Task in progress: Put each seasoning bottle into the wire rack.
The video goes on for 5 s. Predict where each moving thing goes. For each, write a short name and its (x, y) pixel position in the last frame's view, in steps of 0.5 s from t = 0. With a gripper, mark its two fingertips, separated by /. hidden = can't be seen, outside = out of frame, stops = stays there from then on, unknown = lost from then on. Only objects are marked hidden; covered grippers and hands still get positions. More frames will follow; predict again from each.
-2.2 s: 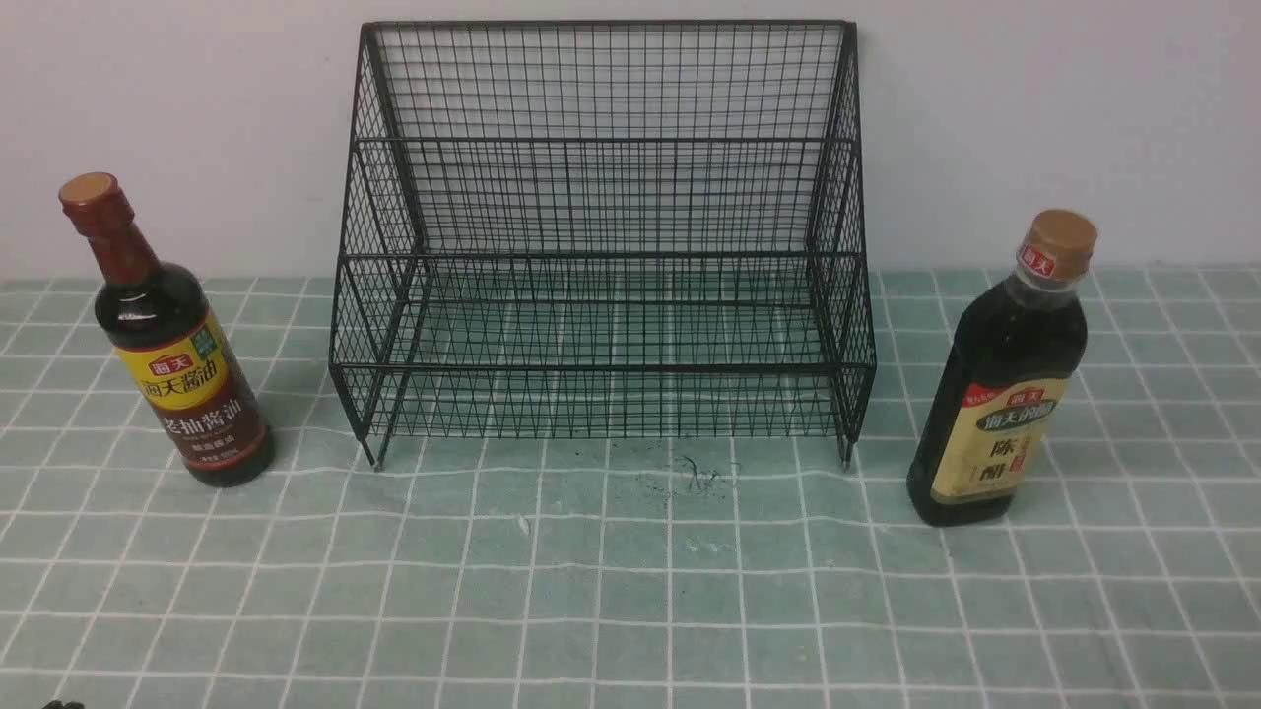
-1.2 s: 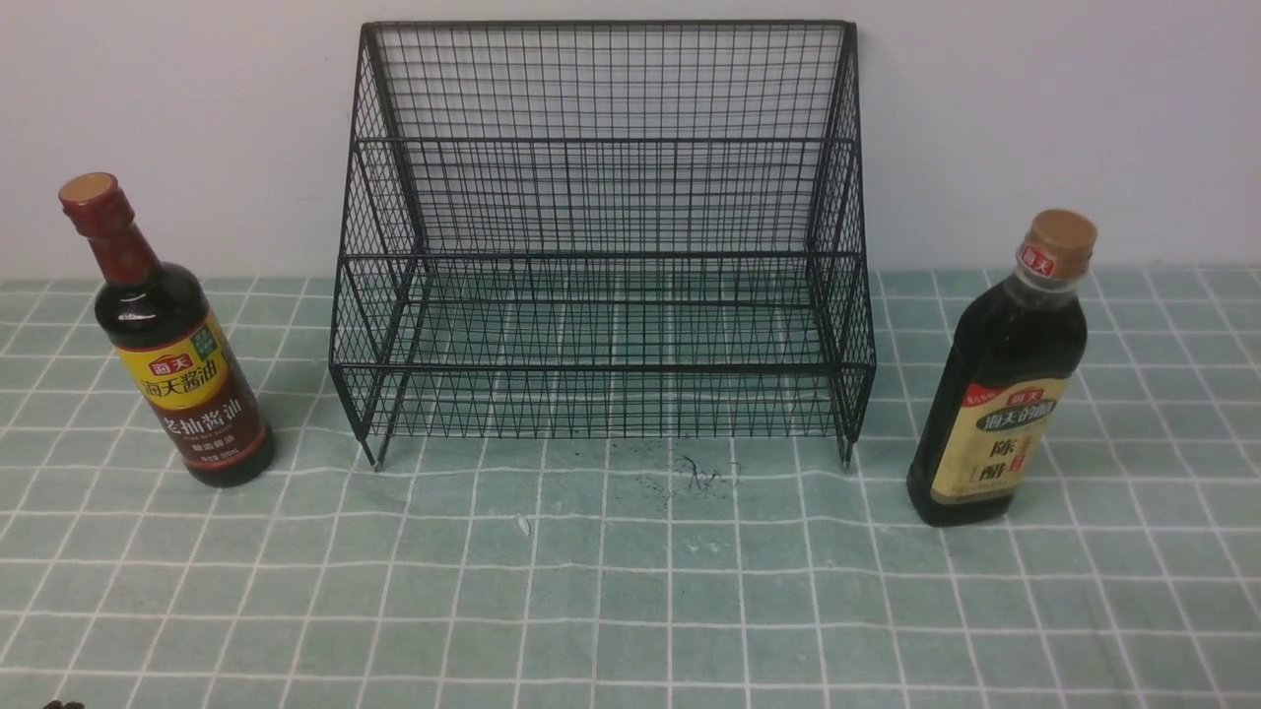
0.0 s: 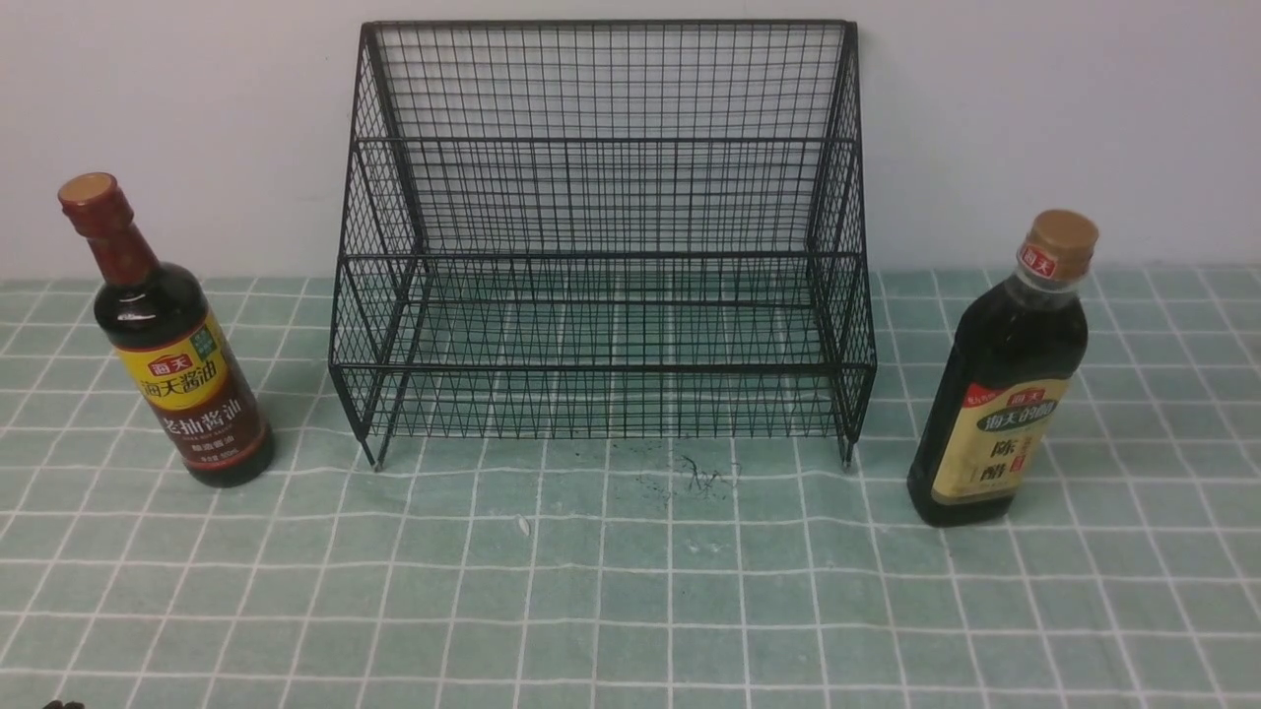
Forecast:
vinegar bottle with beige label: (1003, 378) (1003, 378) (1003, 378) (1047, 334) (1038, 196) (883, 93) (835, 68) (838, 67) (815, 132) (782, 200) (770, 207)
robot's right gripper: outside (1103, 237)/(1175, 226) (988, 278)/(1080, 252) (1012, 288)/(1066, 272) outside outside outside outside outside (768, 90)/(812, 79) (765, 66)/(830, 50)

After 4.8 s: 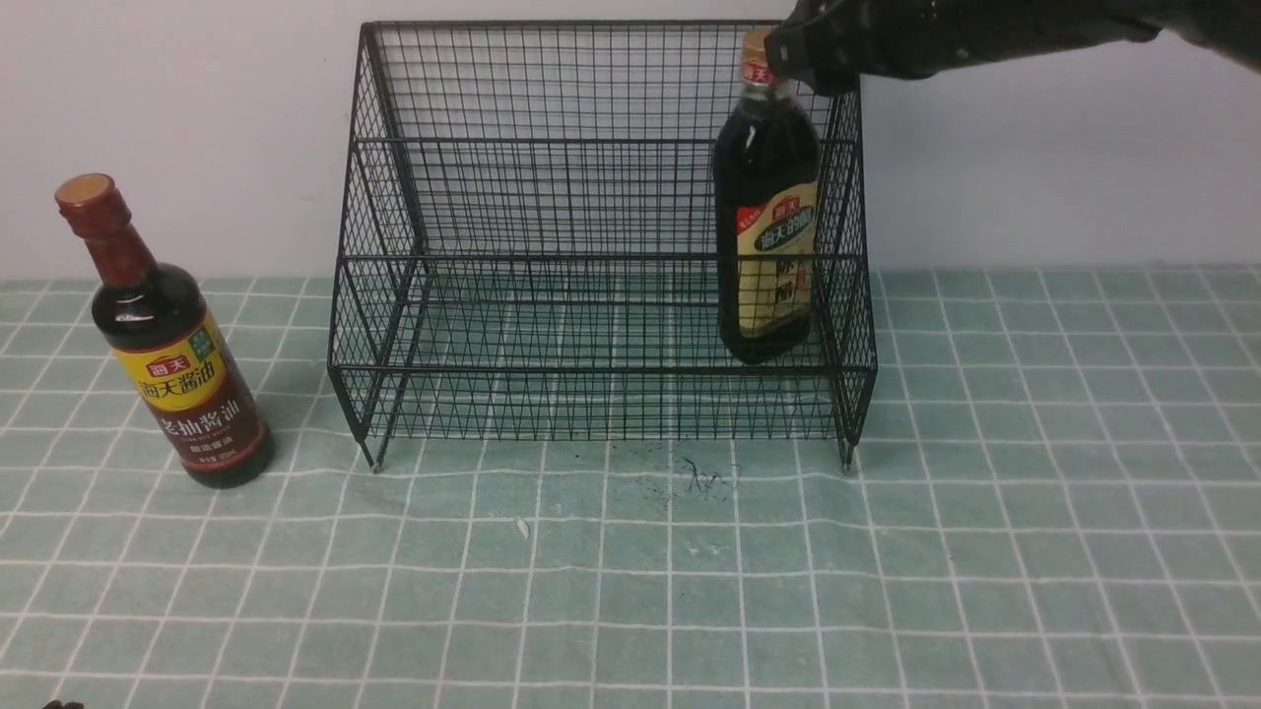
robot's right gripper: (767, 68)/(827, 53) (766, 55)/(832, 39) (867, 148)/(879, 143) (746, 230)/(746, 230) (736, 250)/(736, 250) (737, 244)/(737, 244) (736, 228)/(736, 228) (807, 102)/(807, 102) outside outside outside

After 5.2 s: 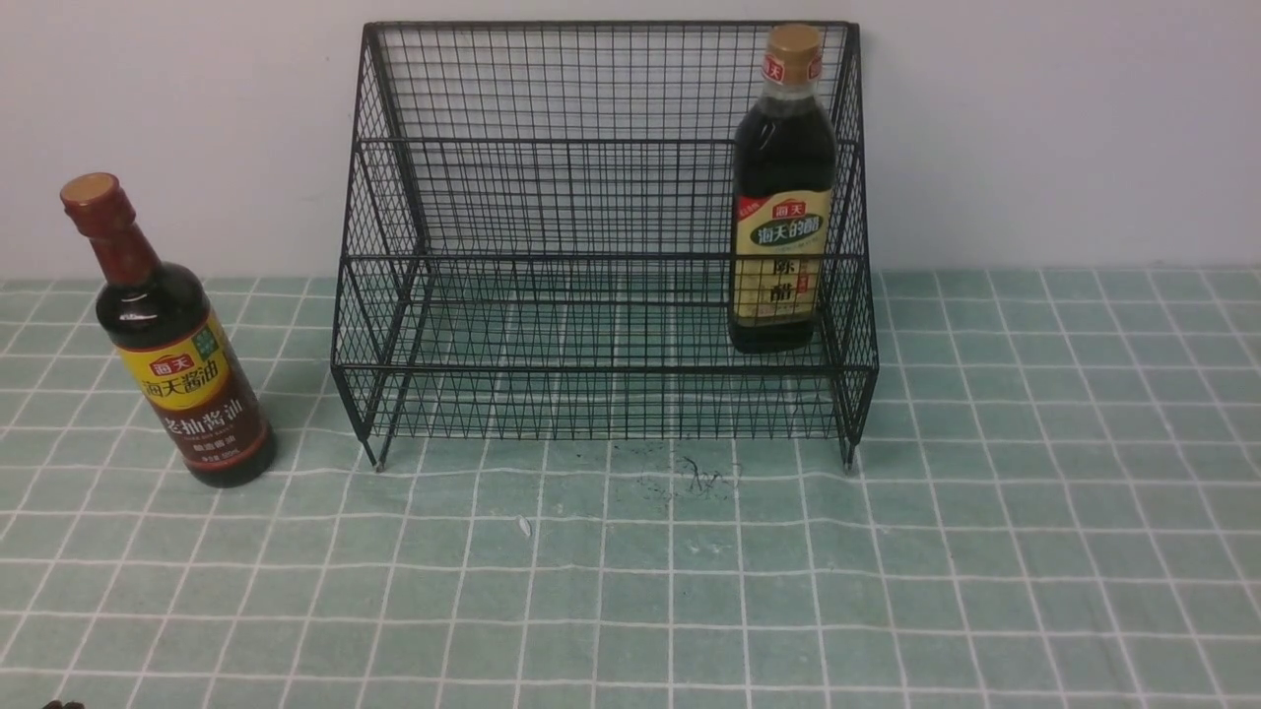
robot's left gripper: outside outside outside outside outside outside outside outside outside (11, 208)/(129, 176) (36, 225)/(141, 196)

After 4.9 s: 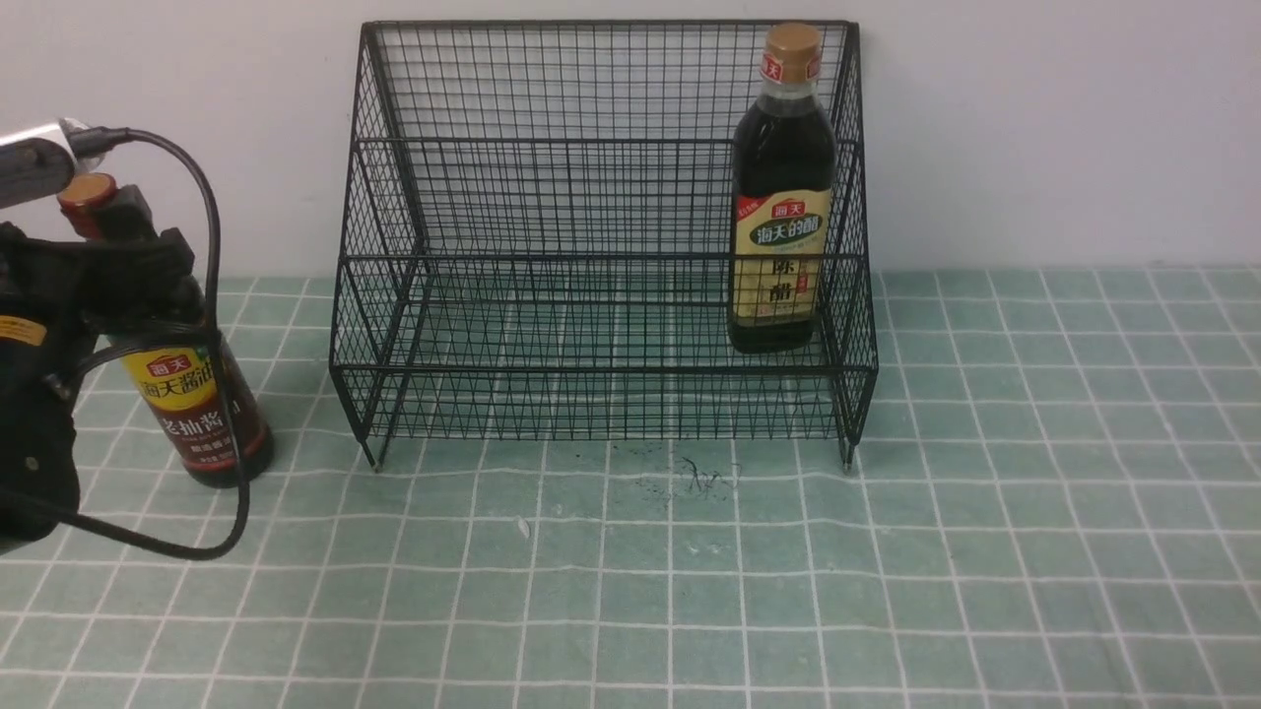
soy sauce bottle with red neck: (171, 345) (175, 347) (197, 302) (243, 150) (297, 72) (365, 139) (433, 206) (443, 210) stops
robot's left gripper: (25, 224)/(132, 194) (82, 212)/(141, 200) (105, 208)/(153, 198) outside outside outside (407, 83)/(448, 84) (406, 62)/(470, 65) (309, 9)/(383, 22) (83, 57)/(83, 57) outside

